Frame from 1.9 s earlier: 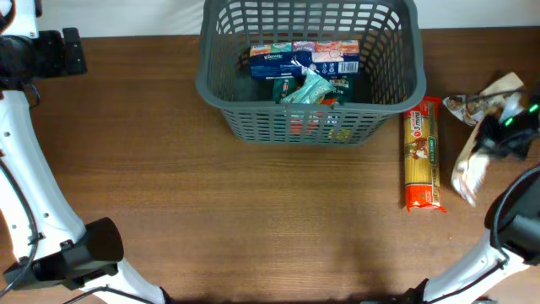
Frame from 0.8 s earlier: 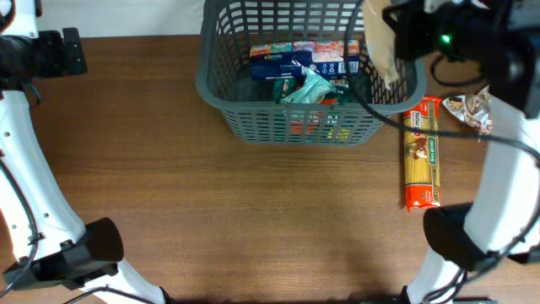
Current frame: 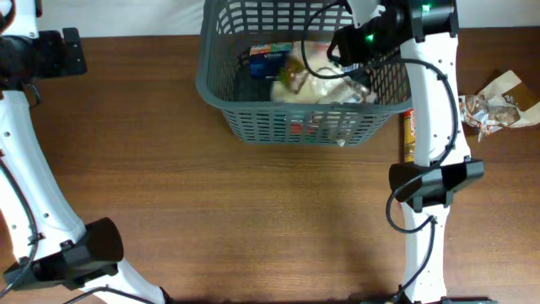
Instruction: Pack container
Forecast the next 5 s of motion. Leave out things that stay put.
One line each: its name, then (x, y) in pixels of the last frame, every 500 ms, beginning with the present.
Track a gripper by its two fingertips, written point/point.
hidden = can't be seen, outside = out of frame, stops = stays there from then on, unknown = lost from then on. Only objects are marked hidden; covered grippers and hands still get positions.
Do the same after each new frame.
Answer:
crinkled cream and brown snack pouch: (497, 106) (497, 106) (497, 106) (496, 106) (495, 106) (494, 106) (492, 108) (489, 103) (487, 67) (486, 13) (348, 30)
robot's right gripper: (328, 54)/(346, 49) (380, 23)/(413, 17) (513, 41)/outside (493, 80)/(514, 105) (513, 105)/(528, 133) (504, 101)/(518, 128) (497, 107)/(508, 130) (491, 110)/(492, 113) outside outside (352, 15)/(355, 14)

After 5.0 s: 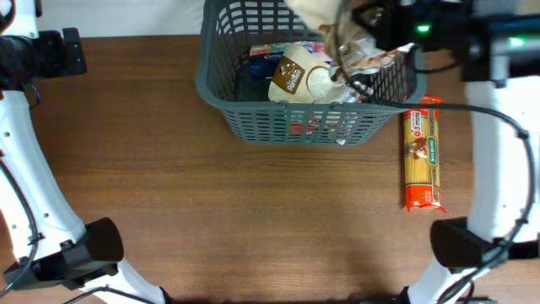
crinkled cream and brown snack pouch: (348, 30) (335, 39) (329, 61) (332, 72) stops
red and yellow spaghetti packet: (423, 154) (423, 154) (423, 154) (423, 154) (423, 154) (423, 154) (423, 154) (421, 154) (424, 152) (455, 111) (452, 66)
robot's right gripper: (352, 15)/(355, 14) (345, 32)/(349, 31) (337, 40)/(369, 34) (441, 14)/(502, 8) (504, 73)/outside (444, 139)/(489, 152) (419, 162)/(458, 170) (402, 163)/(435, 168) (416, 164)/(424, 166) (442, 155)/(449, 159) (473, 33)/(481, 35)

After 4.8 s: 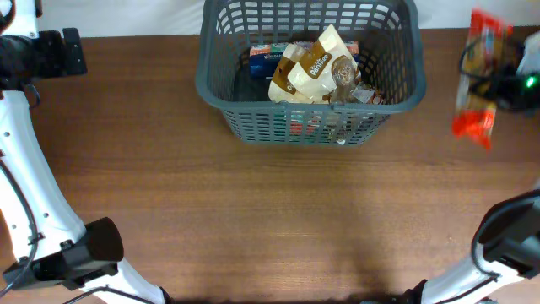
red and yellow spaghetti packet: (481, 78) (395, 43) (334, 80) (291, 117) stops
robot's right gripper: (472, 80)/(480, 85) (387, 16)/(397, 11) (322, 33)/(338, 15) (313, 40)/(327, 23) (379, 30)/(416, 10) (483, 95)/(536, 97) (457, 112)/(510, 121) (456, 112)/(510, 120) (472, 97)/(535, 104) (406, 186)/(456, 186) (382, 198)/(426, 193)

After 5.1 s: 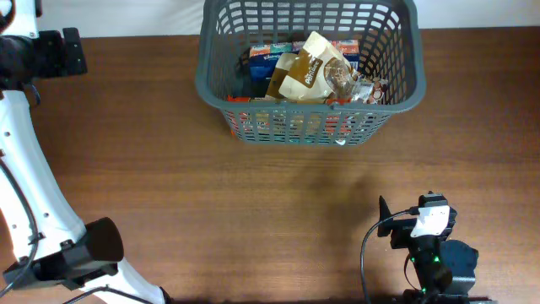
robot's left gripper: (22, 56)/(80, 50) (22, 56)/(80, 50) (22, 56)/(80, 50) (30, 90)/(89, 83) (107, 128)/(165, 132) (144, 179)/(191, 184) (144, 187)/(190, 190) stops

